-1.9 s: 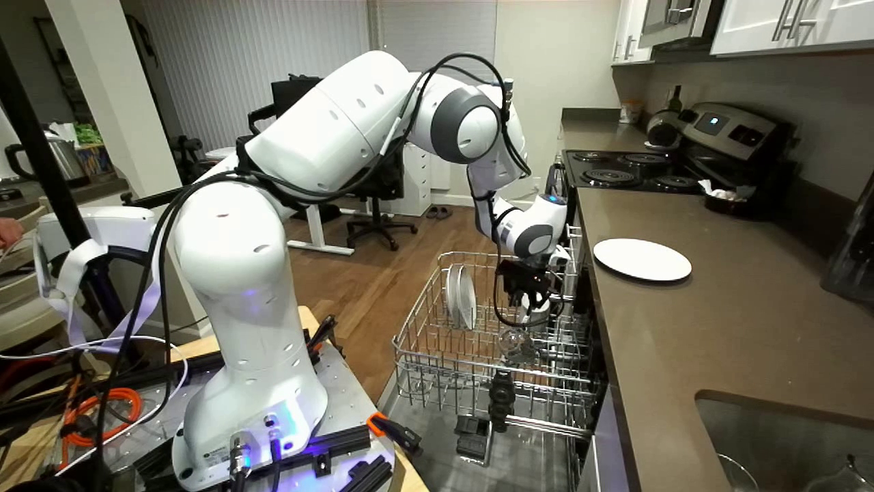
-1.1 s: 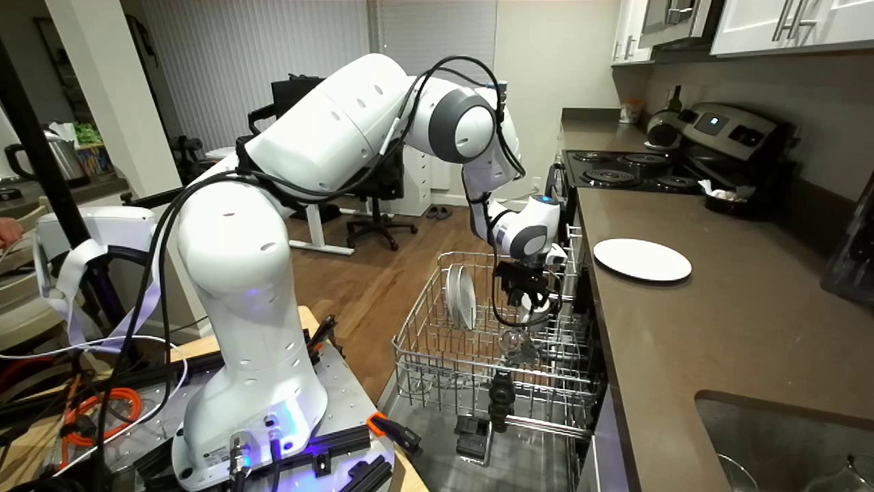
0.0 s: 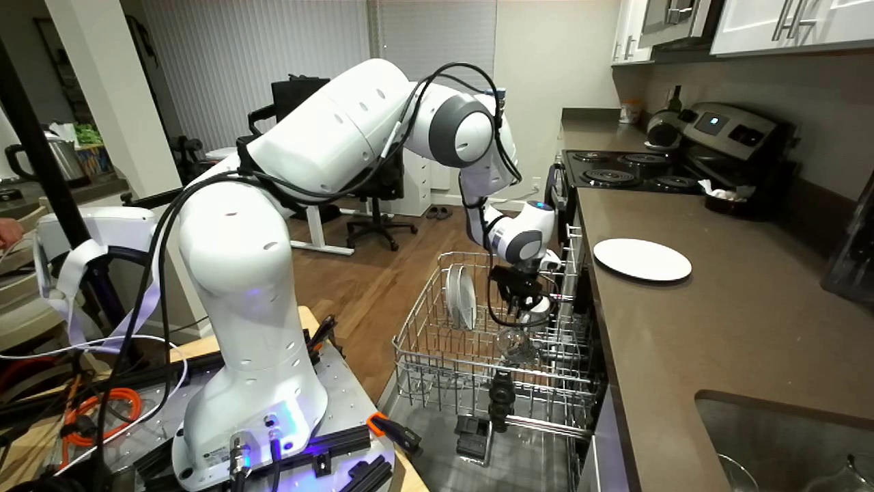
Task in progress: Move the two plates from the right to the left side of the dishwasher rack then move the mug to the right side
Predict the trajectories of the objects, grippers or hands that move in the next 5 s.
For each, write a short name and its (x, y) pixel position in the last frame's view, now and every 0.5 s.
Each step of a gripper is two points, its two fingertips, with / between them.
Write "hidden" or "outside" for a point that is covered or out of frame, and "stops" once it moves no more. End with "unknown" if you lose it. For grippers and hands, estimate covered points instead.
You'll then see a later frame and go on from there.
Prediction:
gripper: (517, 318)/(510, 314) (524, 319)/(508, 312) (527, 319)/(510, 311) (526, 317)/(509, 309) (529, 319)/(511, 311) (535, 323)/(515, 315) (535, 322)/(516, 314) (536, 319)/(515, 311) (540, 322)/(521, 315) (534, 325)/(523, 322) (532, 326)/(527, 324)

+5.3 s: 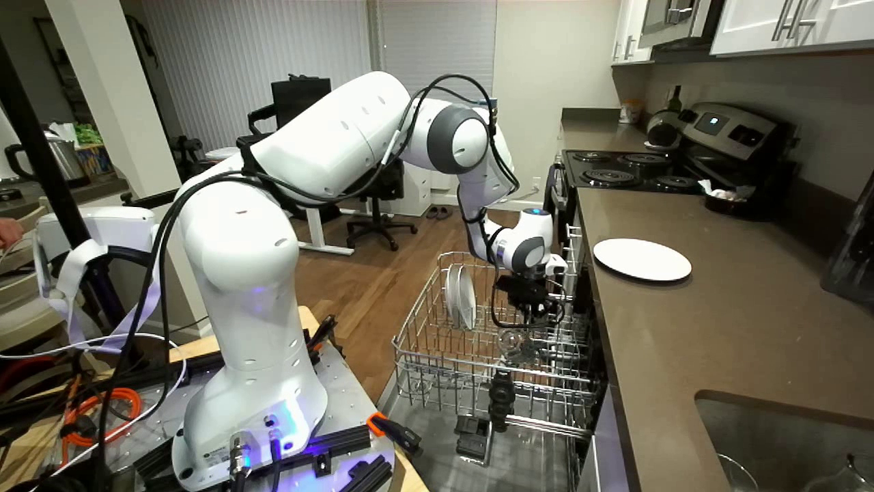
white mug: (534, 313) (535, 312) (535, 309) (534, 305) (531, 297) (524, 290) (514, 285) (506, 283) (492, 285) (479, 289) (469, 293)
gripper: (532, 325)/(527, 323) (531, 319)/(526, 317) (532, 314)/(527, 313) (531, 310)/(525, 309) (531, 298)/(526, 298) (523, 290)/(518, 290) (512, 283)/(506, 282) (502, 282)/(496, 281) (488, 286)/(482, 285) (476, 291)/(470, 290) (462, 297)/(456, 296)

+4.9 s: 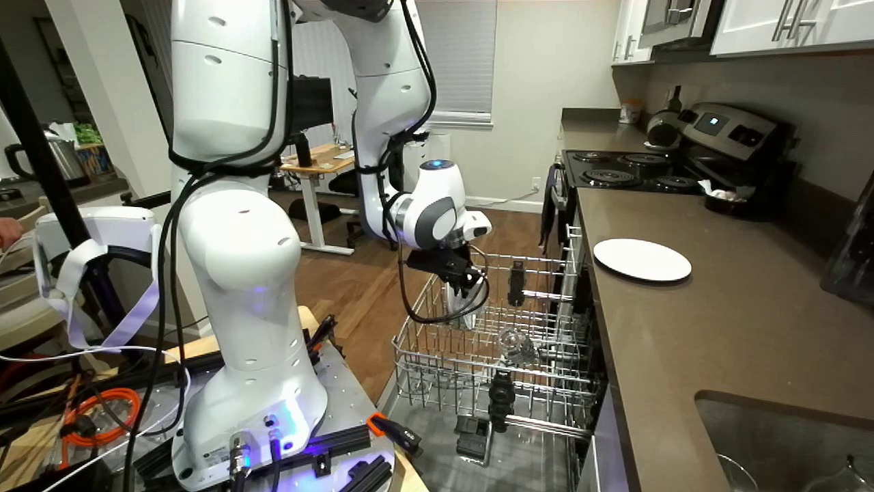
white mug: (470, 292) (467, 299) (466, 307) (466, 313) (465, 316) (463, 318) (461, 319) (459, 321) (462, 332) (459, 339) (457, 340)
gripper: (464, 296)/(458, 295) (458, 300)/(453, 298) (458, 313)/(453, 310) (457, 318)/(452, 316) (459, 320)/(455, 317) (457, 324)/(452, 321) (449, 325)/(445, 322) (449, 324)/(444, 321) (453, 338)/(449, 335) (454, 347)/(444, 340) (466, 345)/(444, 332)

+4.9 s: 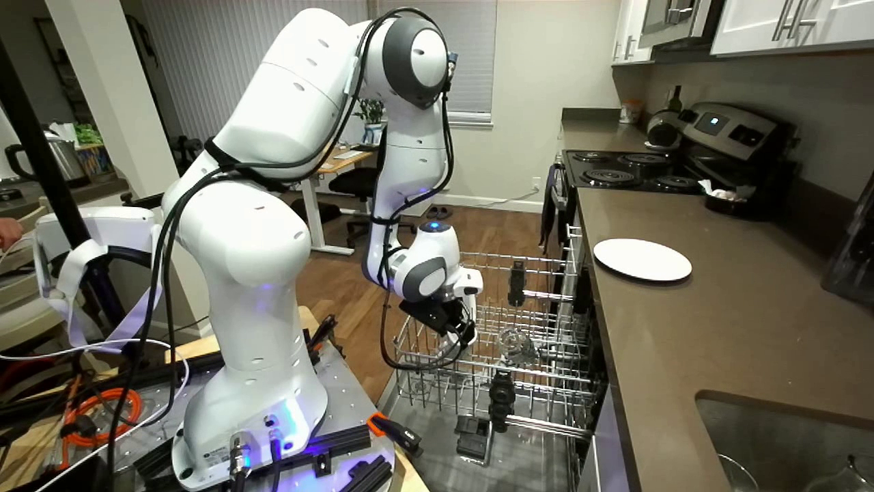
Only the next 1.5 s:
gripper: (462, 348)/(444, 336) (465, 337)/(440, 323) (468, 322)/(440, 310) (475, 306)/(445, 295)

